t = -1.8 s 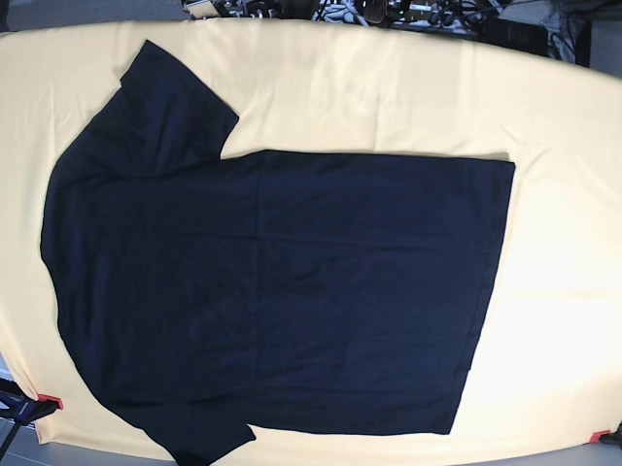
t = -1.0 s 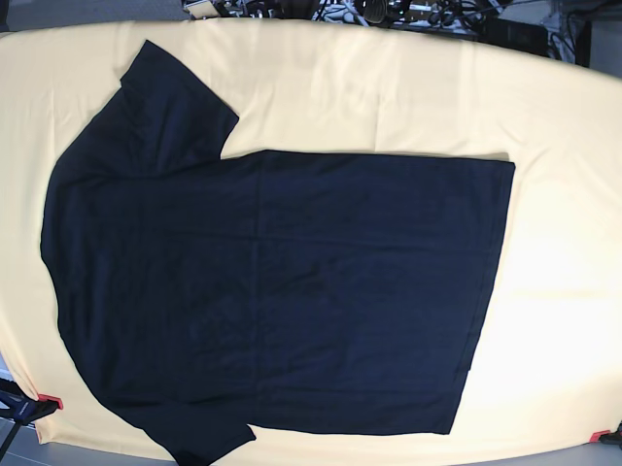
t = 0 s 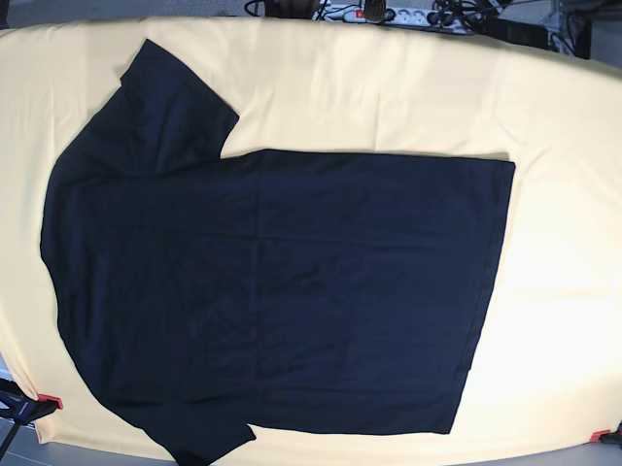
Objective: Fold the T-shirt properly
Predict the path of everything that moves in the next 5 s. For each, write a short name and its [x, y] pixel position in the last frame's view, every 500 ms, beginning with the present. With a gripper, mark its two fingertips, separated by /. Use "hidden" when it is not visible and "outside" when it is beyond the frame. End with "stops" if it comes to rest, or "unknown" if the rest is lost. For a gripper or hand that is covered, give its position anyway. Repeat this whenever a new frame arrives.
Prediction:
robot's left gripper: outside outside outside [452, 30]/[452, 30] [462, 100]/[461, 99] [491, 154]/[490, 153] [504, 181]/[498, 148] [486, 203]/[482, 171] [481, 177]/[481, 164] [467, 192]/[467, 190] [465, 193]/[465, 191]
robot's right gripper: outside outside outside outside [131, 64]/[129, 65] [158, 102]/[157, 103] [163, 100]/[161, 101] [163, 100]/[161, 101] [163, 100]/[161, 101] [163, 99]/[161, 100] [182, 63]/[157, 84]

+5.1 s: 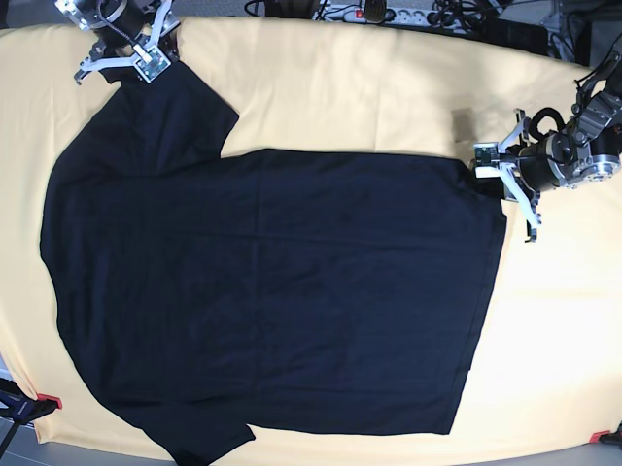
dark navy T-shirt: [259, 275] [259, 277] [259, 276] [255, 260] [250, 219] [253, 190] [249, 205] [247, 234] [249, 246] stops
robot's left gripper: [465, 193]/[465, 191] [466, 193]/[465, 191] [467, 193]/[467, 191] [471, 154]/[471, 152] [477, 99]/[477, 96] [503, 48]/[504, 46] [490, 104]/[491, 102] [473, 192]/[473, 190] [487, 243]/[486, 241] [475, 247]/[474, 245] [475, 247]/[474, 245]
robot's right gripper: [181, 59]/[154, 80] [168, 83]/[155, 93] [158, 101]/[155, 103] [124, 70]/[121, 72] [117, 4]/[115, 6] outside [89, 83]/[87, 85] [84, 146]/[81, 148] [94, 186]/[91, 189] [90, 216]/[87, 218] [95, 217]/[92, 219]

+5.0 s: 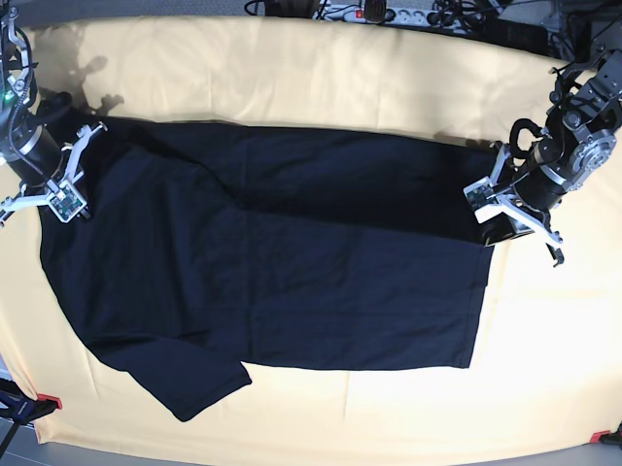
robot's left gripper: [475, 247]/[474, 245] [475, 247]/[474, 245] [511, 289]/[485, 263] [515, 284]/[490, 258] [514, 283]/[489, 257] [514, 283]/[489, 257] [514, 283]/[489, 257] [514, 283]/[489, 257] [514, 283]/[489, 257] [514, 283]/[490, 257] [484, 170]/[484, 169]
robot's right gripper: [95, 217]/[92, 219] [78, 230]/[75, 232] [83, 235]/[45, 255] [83, 185]/[48, 207] [81, 151]/[54, 165] [84, 156]/[83, 156] [91, 167]/[76, 175] [98, 151]/[79, 160] [84, 181]/[83, 182] [75, 200]/[52, 211] [119, 174]/[94, 203]

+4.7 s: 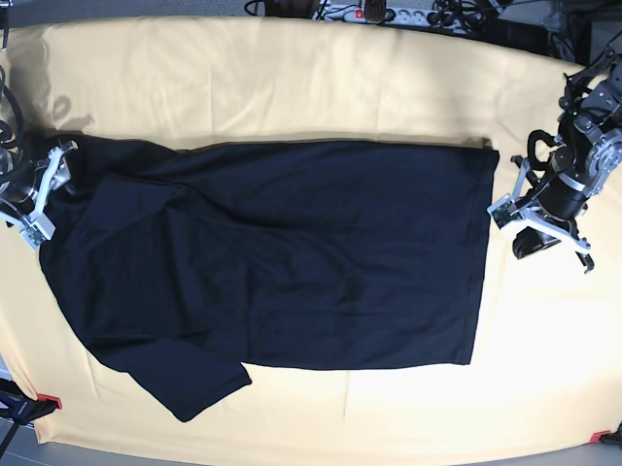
robot's left gripper: [508, 265]/[507, 264] [477, 159]/[476, 125] [484, 164]/[484, 124] [477, 177]/[474, 138] [480, 194]/[475, 156] [469, 174]/[468, 136] [471, 186]/[467, 148] [470, 186]/[466, 149] [462, 186]/[458, 152] [466, 179]/[464, 162] [468, 178]/[467, 175]
robot's right gripper: [83, 189]/[55, 208] [121, 146]/[98, 175] [139, 103]/[116, 129] [142, 104]/[118, 130] [142, 104]/[118, 130] [142, 104]/[118, 130] [142, 104]/[118, 130] [142, 104]/[118, 130] [142, 104]/[118, 130] [142, 104]/[118, 130] [114, 107]/[89, 134]

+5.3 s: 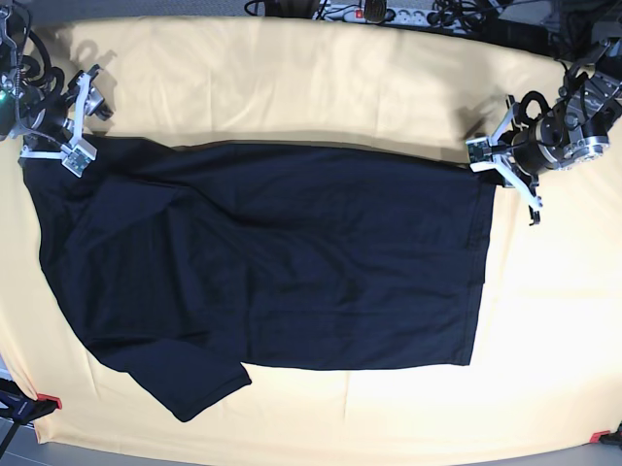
dark navy T-shirt: [246, 256] [246, 256] [246, 258] [247, 259] [248, 257] [251, 249] [253, 240] [254, 225] [254, 202] [250, 179] [248, 170]
robot's left gripper: [469, 183]/[469, 180] [469, 182]/[469, 180] [469, 182]/[469, 180] [470, 182]/[469, 180] [475, 183]/[474, 181] [466, 161]/[466, 158] [481, 134]/[481, 131] [483, 129]/[484, 126] [498, 113]/[499, 110] [505, 87]/[505, 84] [503, 72]/[503, 68]
robot's right gripper: [115, 116]/[90, 144] [99, 137]/[68, 168] [96, 132]/[66, 162] [82, 143]/[75, 150] [70, 153]/[68, 154] [78, 140]/[76, 142] [76, 122]/[74, 124] [76, 95]/[74, 98] [63, 77]/[62, 79] [52, 54]/[51, 56] [50, 53]/[48, 55]

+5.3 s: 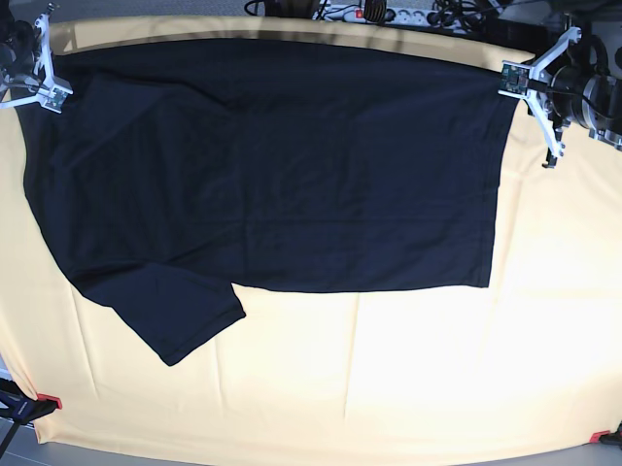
dark navy T-shirt: [248, 170] [245, 163] [245, 156] stops
robot's left gripper: [502, 72]/[502, 68] [500, 69]/[501, 65] [499, 81]/[503, 49] [503, 92]/[509, 51] [507, 125]/[507, 124] [542, 253]/[541, 252] [527, 288]/[526, 288] [505, 268]/[480, 269] [475, 269]/[449, 269] [447, 257]/[432, 255] [449, 264]/[449, 263]
robot's right gripper: [48, 53]/[47, 55] [40, 46]/[38, 49] [40, 35]/[29, 52] [27, 54]/[9, 81] [15, 146]/[14, 147] [4, 149]/[2, 150] [11, 141]/[9, 142] [13, 149]/[12, 150] [13, 149]/[12, 150] [13, 149]/[12, 150] [11, 206]/outside

